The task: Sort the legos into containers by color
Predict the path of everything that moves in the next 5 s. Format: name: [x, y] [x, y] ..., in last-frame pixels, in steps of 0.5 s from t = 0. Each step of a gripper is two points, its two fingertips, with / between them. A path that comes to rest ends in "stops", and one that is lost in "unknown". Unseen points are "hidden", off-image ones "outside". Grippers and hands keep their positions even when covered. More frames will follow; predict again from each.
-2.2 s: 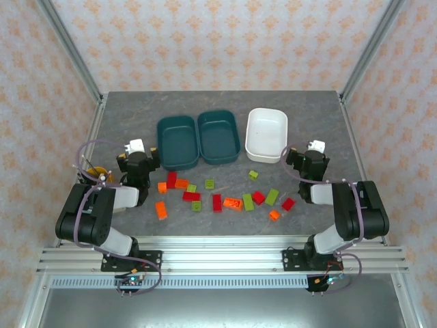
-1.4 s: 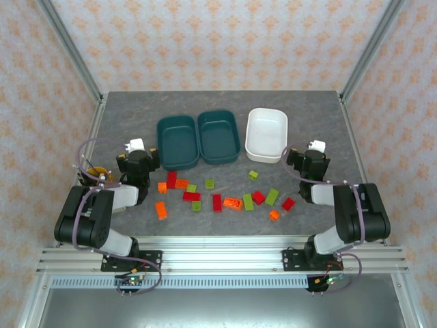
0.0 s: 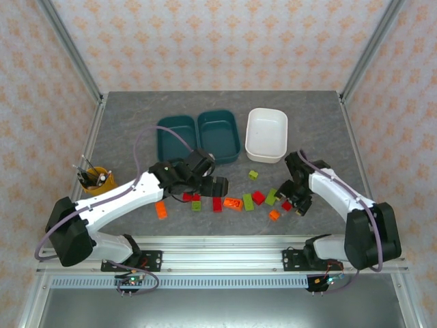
small red brick: [288, 204] [287, 204] [276, 160] [271, 150] hidden [270, 144] [270, 144] [270, 144] [270, 144] [270, 144] hidden
long orange brick: [161, 210] [161, 210] [161, 210] [161, 210] [161, 210] [161, 210] [161, 210] [161, 210] [162, 209] [162, 204] [173, 155]
robot's left gripper: [200, 186]/[223, 188] [204, 187]/[228, 189] [211, 162]/[235, 161] [205, 144]/[227, 135] [183, 162]/[205, 152] [149, 207]/[169, 196] [152, 217]/[169, 208] [156, 213]/[167, 209] [158, 212]/[166, 209] [158, 208]/[165, 205] [170, 151]/[177, 149]
robot's right gripper: [281, 200]/[296, 210] [284, 202]/[292, 208] [275, 161]/[282, 164] [265, 142]/[274, 146] [251, 136]/[266, 139] [213, 184]/[227, 180] [203, 187]/[215, 182] [202, 188]/[214, 183] [202, 188]/[214, 184] [200, 185]/[212, 181] [204, 146]/[217, 147]

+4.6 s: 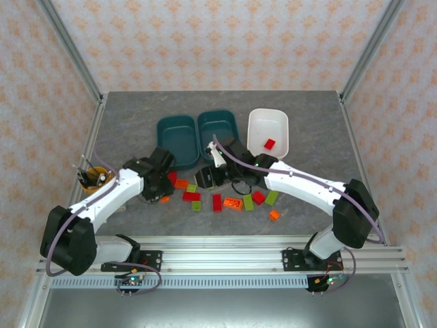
long orange brick: [163, 195] [175, 145] [175, 149] [175, 149] hidden [175, 149] hidden [175, 149] stops
long green brick: [272, 197] [272, 197] [272, 197] [272, 197] [272, 197] [272, 197] [264, 182] [233, 153] [219, 143] stops
robot's left gripper: [160, 196]/[166, 194] [171, 146]/[178, 144] [170, 150]/[181, 148] [174, 140]/[192, 135] [196, 178]/[213, 174] [204, 178]/[221, 173] [204, 178]/[220, 173] [181, 135]/[196, 124] [168, 146]/[182, 134] [155, 163]/[169, 152] [152, 189]/[165, 183]
robot's right gripper: [198, 180]/[210, 176] [209, 140]/[222, 142] [230, 147]/[244, 151] [269, 176]/[283, 183] [267, 191]/[280, 198] [269, 195]/[277, 199] [269, 188]/[276, 191] [223, 136]/[229, 137] [214, 145]/[225, 146] [206, 126]/[218, 127] [207, 158]/[219, 158]

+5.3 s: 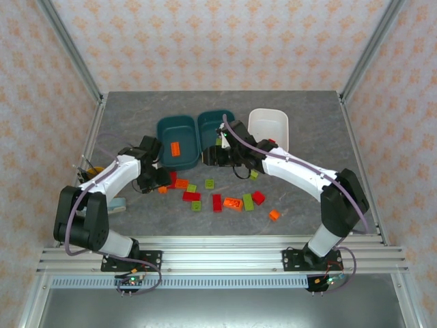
small orange brick: [162, 187] [162, 187] [161, 178] [160, 168] [177, 147] [183, 145] stops
small red brick: [258, 197] [258, 197] [258, 197] [258, 197] [258, 197] [258, 197] [258, 197] [258, 197] [258, 197] [258, 196] [258, 162]
robot's left gripper: [154, 189]/[167, 185] [155, 194]/[168, 192] [159, 188]/[166, 187] [157, 169]/[164, 167] [176, 145]/[182, 143] [176, 146]/[188, 142] [173, 146]/[189, 140] [198, 190]/[215, 190] [202, 187]/[219, 187] [203, 186]/[219, 185] [211, 152]/[228, 149]
robot's right gripper: [205, 158]/[217, 158] [205, 159]/[217, 159] [205, 159]/[217, 159] [201, 156]/[213, 157] [207, 143]/[219, 145] [212, 145]/[224, 148] [238, 156]/[252, 159] [253, 187]/[270, 196] [255, 191]/[267, 200] [258, 193]/[265, 199] [262, 142]/[270, 147]

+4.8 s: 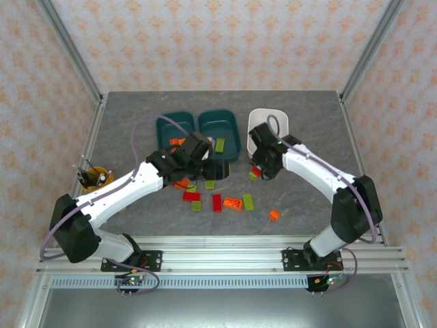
small red brick: [257, 170] [259, 147] [257, 150] [257, 150] hidden hidden hidden hidden hidden hidden hidden
medium orange brick: [182, 184] [182, 184] [182, 184] [182, 184] [182, 184] [182, 180] [182, 167] [182, 154] [183, 148] [185, 152] [187, 155]
robot's left gripper: [209, 172]/[226, 171] [210, 137]/[226, 132] [205, 147]/[221, 142] [177, 168]/[194, 160] [174, 189]/[185, 174] [177, 192]/[184, 178] [179, 191]/[182, 184] [173, 163]/[178, 157] [181, 153]/[186, 148] [180, 158]/[190, 147] [169, 141]/[183, 127]
robot's right gripper: [257, 164]/[265, 170] [259, 141]/[266, 145] [256, 143]/[269, 150] [241, 132]/[256, 135] [214, 166]/[228, 162] [214, 165]/[228, 161] [214, 164]/[228, 161] [214, 155]/[228, 152] [210, 146]/[225, 146] [210, 147]/[225, 146] [211, 151]/[226, 150]

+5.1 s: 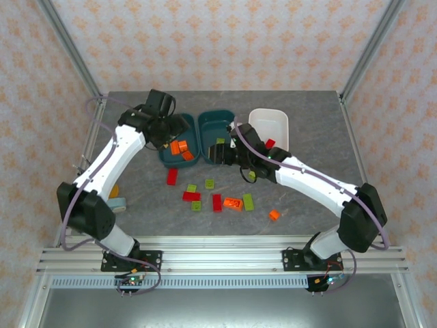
small green brick: [253, 175] [253, 175] [253, 175] [253, 175] [251, 174] [244, 167] [229, 149] [229, 148] [230, 149] [230, 149] hidden
robot's left gripper: [168, 143]/[184, 130] [181, 177]/[200, 172] [189, 184]/[208, 182] [187, 181]/[206, 179] [187, 182]/[205, 179] [186, 180]/[205, 177] [173, 160]/[191, 151] [174, 159]/[192, 150] [175, 165]/[193, 157] [163, 181]/[181, 173] [158, 185]/[176, 181]
robot's right gripper: [213, 151]/[228, 151] [236, 162]/[252, 163] [249, 175]/[265, 180] [246, 170]/[261, 177] [245, 170]/[257, 176] [248, 172]/[255, 174] [222, 138]/[229, 139] [220, 146]/[233, 146] [225, 137]/[239, 137] [223, 162]/[238, 160] [210, 168]/[223, 165]

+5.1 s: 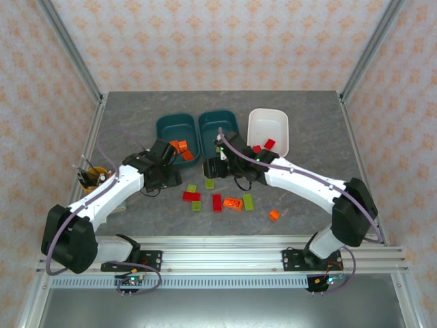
robot's left gripper: [157, 185]/[175, 180] [130, 192]/[147, 181] [120, 199]/[137, 187] [121, 200]/[138, 188] [129, 196]/[145, 185] [181, 172]/[199, 166] [208, 155]/[226, 150] [215, 162]/[233, 161] [223, 194]/[231, 210] [230, 191]/[235, 212] [235, 197]/[238, 213]
robot's right gripper: [207, 169]/[220, 167] [166, 185]/[185, 179] [163, 181]/[183, 177] [170, 179]/[179, 178] [173, 184]/[179, 183] [242, 130]/[248, 132] [257, 128]/[263, 131] [254, 127]/[266, 131] [259, 157]/[277, 161] [273, 180]/[290, 188] [273, 182]/[290, 190]

